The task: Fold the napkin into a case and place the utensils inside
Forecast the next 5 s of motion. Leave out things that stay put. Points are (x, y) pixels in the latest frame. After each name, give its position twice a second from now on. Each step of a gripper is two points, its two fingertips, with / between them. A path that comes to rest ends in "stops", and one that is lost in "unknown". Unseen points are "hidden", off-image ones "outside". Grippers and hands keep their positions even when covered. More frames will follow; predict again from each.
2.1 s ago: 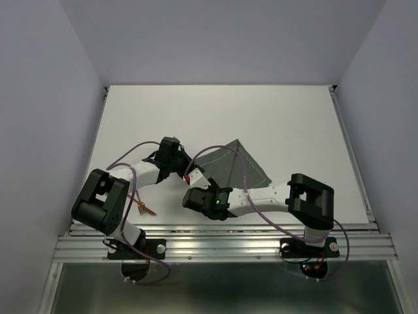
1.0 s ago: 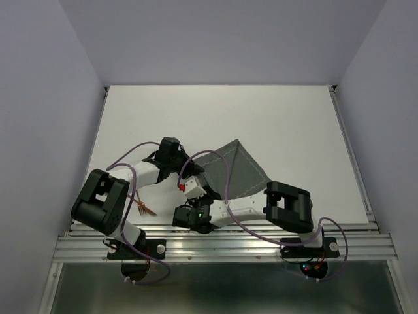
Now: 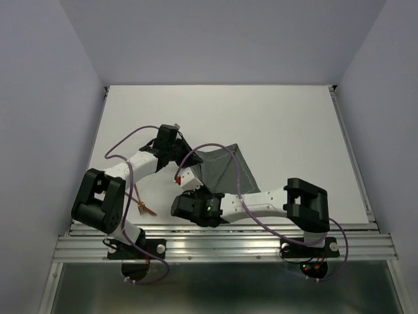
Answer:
dark grey cloth napkin: (226, 174) (182, 164) (123, 164) (157, 166) (168, 171) (179, 175) (190, 179) (192, 180) stops
robot's left gripper: (201, 160)/(201, 160) (165, 147)/(165, 147) (123, 128)/(123, 128) (166, 133)/(166, 133) (200, 149)/(200, 149) (209, 157)/(209, 157) (211, 152)/(215, 152) (213, 143)/(218, 142) (206, 131)/(212, 130) (200, 161)/(204, 160) (206, 185)/(215, 184)
robot's right gripper: (205, 190)/(205, 190) (169, 178)/(169, 178) (124, 168)/(124, 168) (174, 167)/(174, 167) (205, 178)/(205, 178) (213, 186)/(213, 186) (215, 191)/(215, 191) (216, 195)/(216, 195) (223, 185)/(237, 185) (219, 172)/(228, 173) (222, 170)/(230, 173)

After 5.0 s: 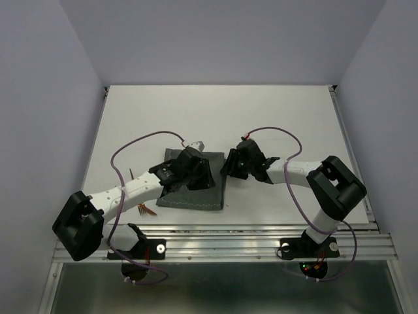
robot's left gripper: (206, 185)/(215, 184) (217, 200)/(222, 200) (218, 198)/(220, 198) (215, 198)/(223, 198) (221, 199)/(221, 199) (221, 199)/(221, 199) (223, 198)/(223, 198) (225, 199)/(225, 199) (220, 198)/(228, 199) (211, 180)/(219, 180) (197, 170)/(204, 168)
robot's right gripper: (222, 170)/(230, 173) (228, 166)/(236, 169) (225, 163)/(231, 165) (224, 162)/(229, 164) (226, 163)/(229, 164) (227, 161)/(227, 161) (228, 158)/(228, 158) (227, 157)/(227, 157) (233, 157)/(238, 159) (232, 174)/(243, 178) (218, 195)/(230, 198)

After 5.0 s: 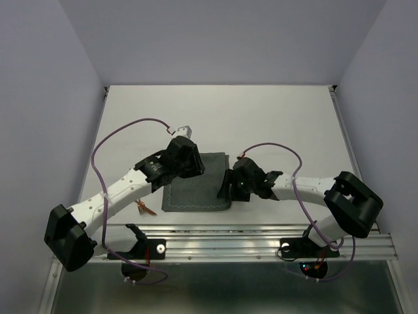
dark grey cloth napkin: (197, 182) (197, 183) (201, 183) (201, 183) (201, 183) (201, 180) (200, 176) (199, 176) (199, 172) (206, 163) (209, 160)
robot's left gripper: (197, 169)/(204, 168) (196, 172)/(204, 171) (198, 172)/(206, 171) (177, 175)/(192, 171) (173, 165)/(180, 163) (176, 159)/(183, 157) (175, 146)/(186, 142) (172, 147)/(184, 143) (168, 143)/(180, 138) (169, 163)/(180, 159) (168, 169)/(179, 165)
robot's right gripper: (218, 195)/(230, 197) (225, 201)/(225, 201) (230, 199)/(230, 199) (231, 189)/(239, 193) (233, 180)/(240, 183) (235, 181)/(242, 183) (233, 177)/(243, 181) (231, 160)/(239, 164) (228, 156)/(229, 156) (228, 138)/(231, 138) (238, 145)/(243, 146)

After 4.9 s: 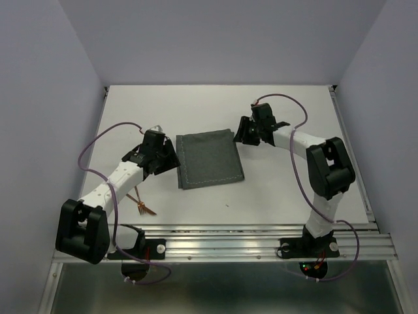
dark grey cloth napkin: (209, 160) (209, 160) (211, 162) (215, 169) (219, 182) (219, 182) (219, 181) stops
robot's left gripper: (168, 168)/(179, 163) (176, 169)/(180, 168) (185, 168)/(185, 168) (194, 181)/(194, 181) (191, 174)/(191, 174) (185, 170)/(185, 170) (186, 167)/(186, 167) (181, 161)/(181, 161) (181, 159)/(181, 159) (186, 154)/(186, 154) (185, 154)/(185, 154)
robot's right gripper: (233, 140)/(241, 142) (236, 169)/(237, 169) (239, 172)/(239, 172) (245, 179)/(245, 179) (251, 177)/(251, 177) (235, 153)/(235, 153) (228, 148)/(228, 148) (231, 147)/(231, 147) (223, 148)/(223, 148) (203, 151)/(203, 151) (208, 152)/(208, 152)

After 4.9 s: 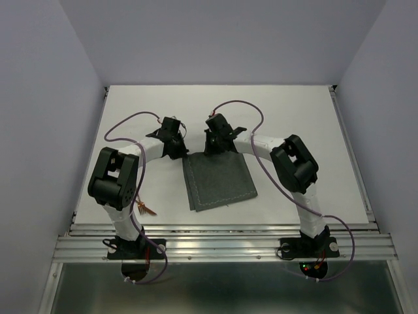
robot's left gripper: (186, 155)/(186, 155) (180, 142)/(180, 142) (179, 155)/(181, 154) (178, 158)/(181, 156) (160, 152)/(163, 151) (145, 152)/(148, 151) (144, 155)/(147, 153) (150, 169)/(163, 160) (168, 171)/(180, 159) (175, 168)/(184, 156) (182, 167)/(187, 161)
robot's right gripper: (205, 152)/(205, 152) (231, 150)/(231, 150) (248, 177)/(248, 177) (242, 176)/(244, 176) (200, 165)/(212, 164) (179, 159)/(195, 154) (185, 160)/(189, 159) (187, 165)/(187, 165) (184, 169)/(185, 169) stops

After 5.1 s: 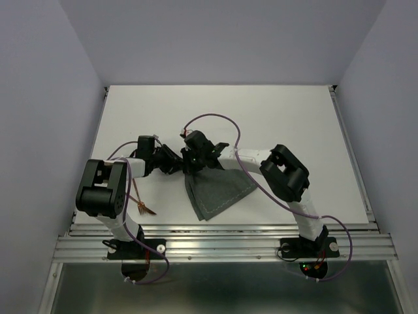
robot's left gripper: (184, 166)/(186, 162) (186, 165)/(186, 165) (185, 166)/(185, 166) (185, 166)/(185, 166) (184, 168)/(185, 167) (177, 167)/(186, 156) (172, 165)/(180, 158) (172, 178)/(188, 168) (182, 174)/(184, 172) (190, 165)/(190, 165) (197, 165)/(197, 165)
robot's right gripper: (183, 172)/(183, 172) (189, 172)/(203, 167) (191, 201)/(204, 192) (197, 202)/(198, 201) (201, 201)/(201, 201) (202, 199)/(202, 199) (203, 197)/(203, 197) (203, 195)/(203, 195) (202, 195)/(202, 195) (203, 196)/(203, 196) (202, 198)/(208, 198)

